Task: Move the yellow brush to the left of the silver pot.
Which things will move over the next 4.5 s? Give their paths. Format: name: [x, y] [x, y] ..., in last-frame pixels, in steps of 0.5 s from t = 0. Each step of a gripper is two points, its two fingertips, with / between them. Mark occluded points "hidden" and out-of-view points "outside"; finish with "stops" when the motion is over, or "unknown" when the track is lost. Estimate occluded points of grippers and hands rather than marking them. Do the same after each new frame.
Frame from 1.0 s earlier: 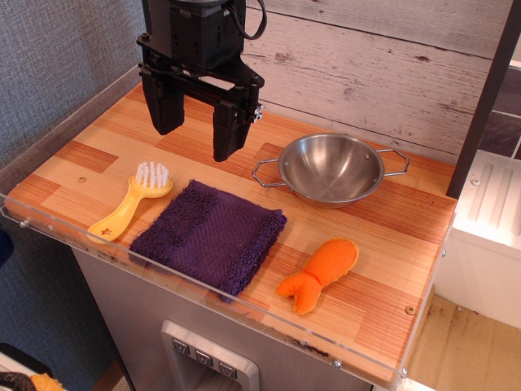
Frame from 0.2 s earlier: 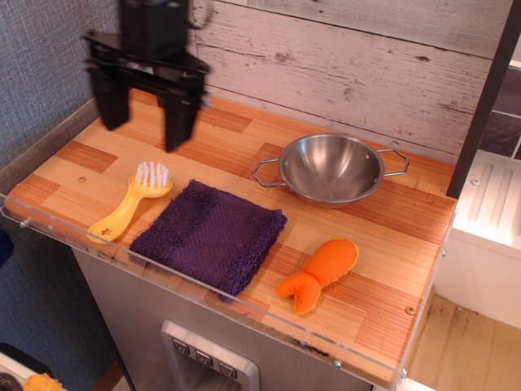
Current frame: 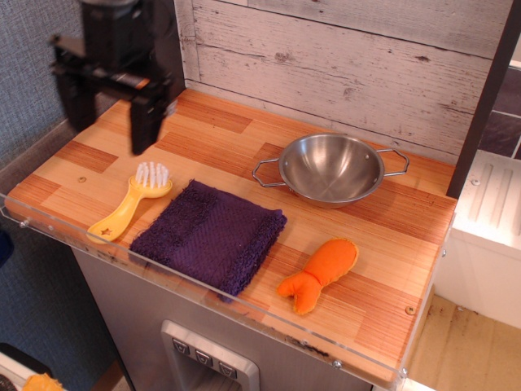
yellow brush: [133, 201] [133, 201] [133, 201] [131, 200] [128, 195] [172, 152] [222, 137] [241, 146] [246, 152] [245, 152]
black gripper: [83, 128]/[142, 152] [80, 169]/[130, 195] [86, 195]/[133, 219] [101, 202]/[133, 220] [109, 204]/[130, 216] [154, 165]/[178, 174] [206, 152]/[231, 160] [224, 151]/[252, 162] [214, 122]/[264, 144] [212, 118]/[266, 141]

